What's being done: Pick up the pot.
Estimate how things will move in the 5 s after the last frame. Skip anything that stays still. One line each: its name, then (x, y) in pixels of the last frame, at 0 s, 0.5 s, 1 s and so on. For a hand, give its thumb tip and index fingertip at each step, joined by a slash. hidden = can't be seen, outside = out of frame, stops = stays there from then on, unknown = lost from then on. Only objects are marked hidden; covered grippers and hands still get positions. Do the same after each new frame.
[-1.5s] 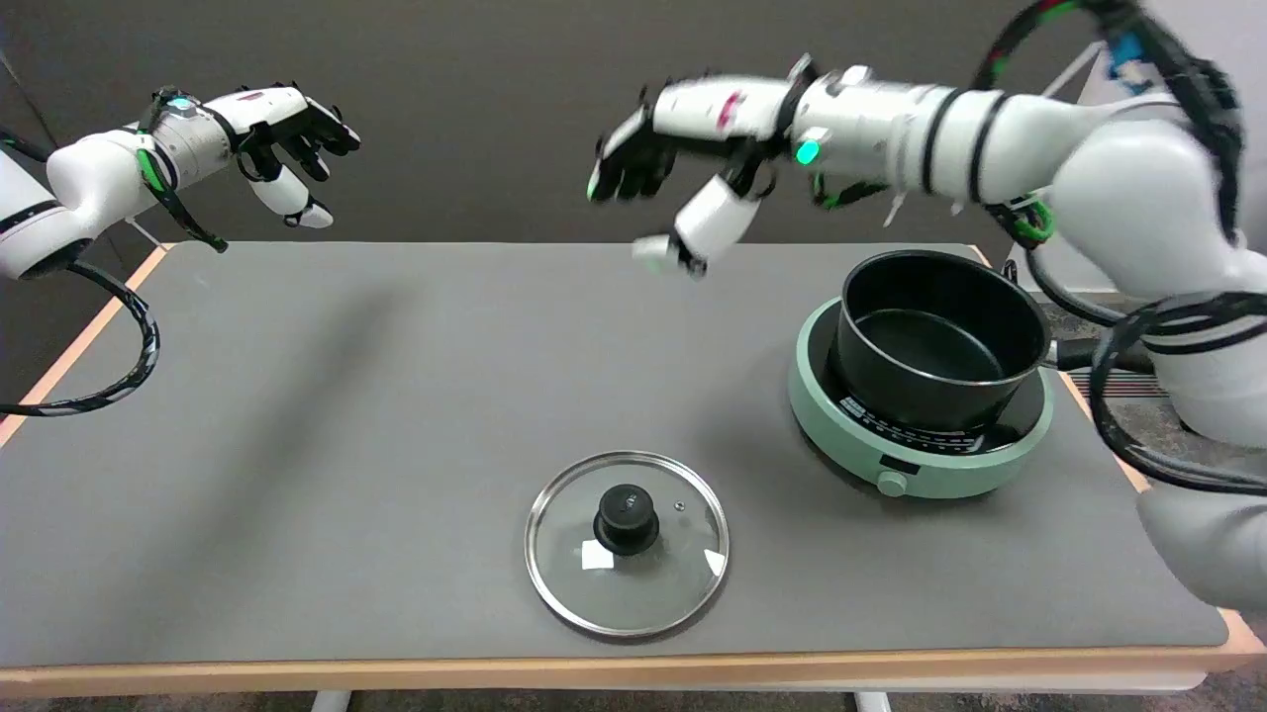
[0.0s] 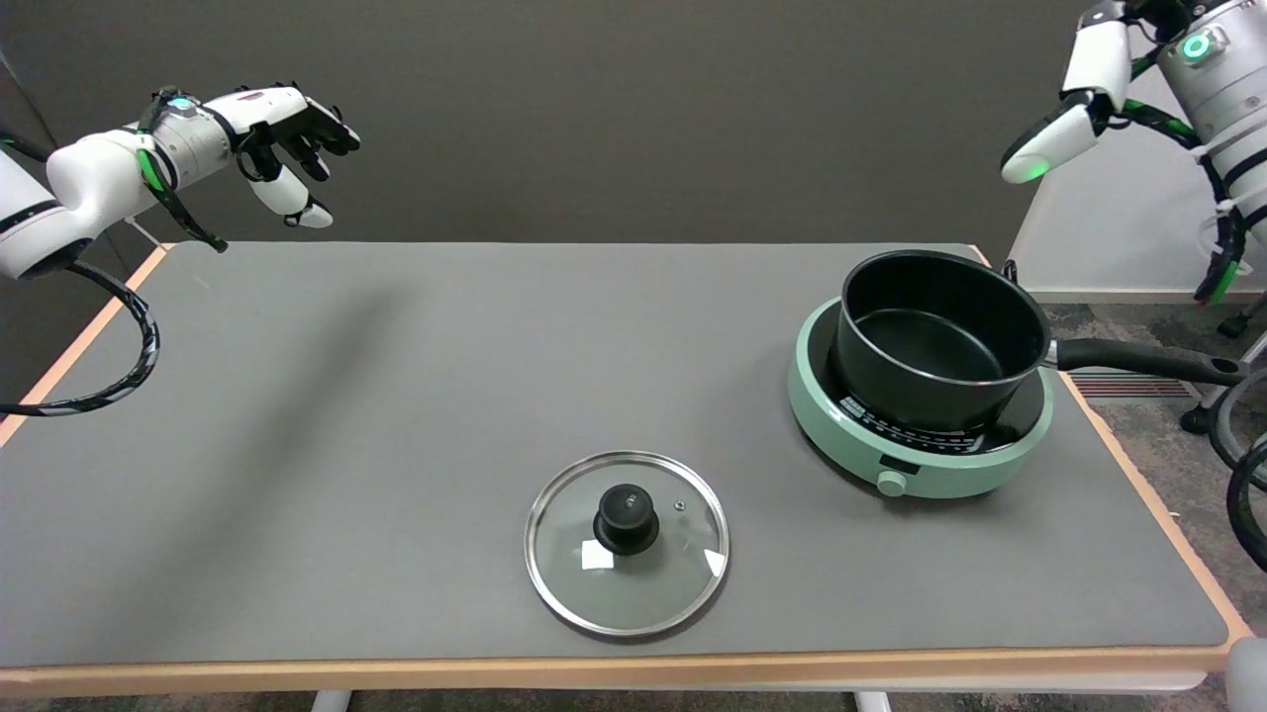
right robot hand: (1008, 172)/(1079, 0) (1018, 175)/(1097, 0) (1029, 177)/(1115, 0) (1099, 212)/(1231, 0) (1147, 332)/(1256, 31) (1136, 420)/(1202, 109) (1121, 463)/(1158, 172) (1103, 455)/(1142, 188) (1085, 451)/(1148, 192) (1057, 455)/(1132, 208) (1039, 459)/(1116, 222)

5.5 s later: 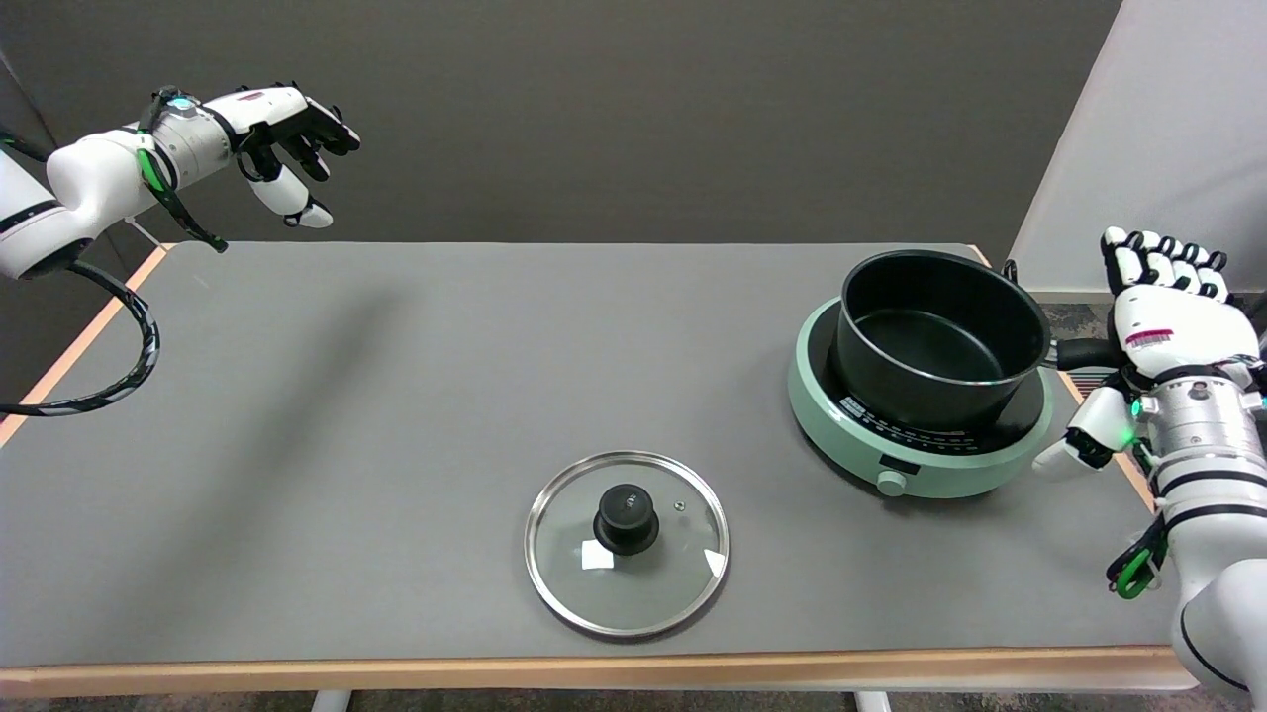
right robot hand: (1035, 467)/(1107, 239) (1033, 470)/(1104, 249) (1031, 472)/(1101, 255) (1031, 462)/(1095, 254) (1035, 440)/(1085, 252) (1042, 427)/(1077, 280) (1042, 427)/(1070, 314) (1038, 417)/(1078, 329) (1037, 406)/(1087, 337) (1045, 397)/(1088, 334) (1053, 389)/(1088, 330)

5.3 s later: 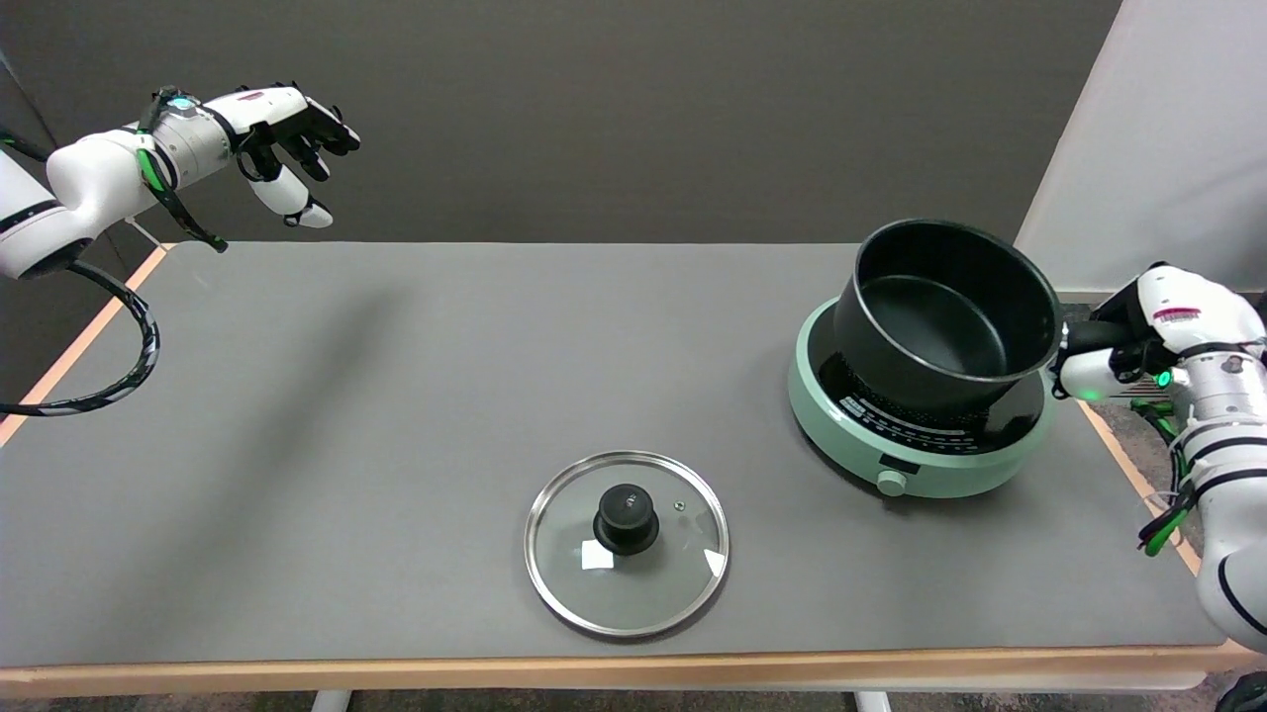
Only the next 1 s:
black saucepan with long handle: (966, 318) (921, 271) (875, 224)
right robot hand: (1057, 384)/(1089, 328) (1013, 332)/(1038, 272) (968, 280)/(987, 216)

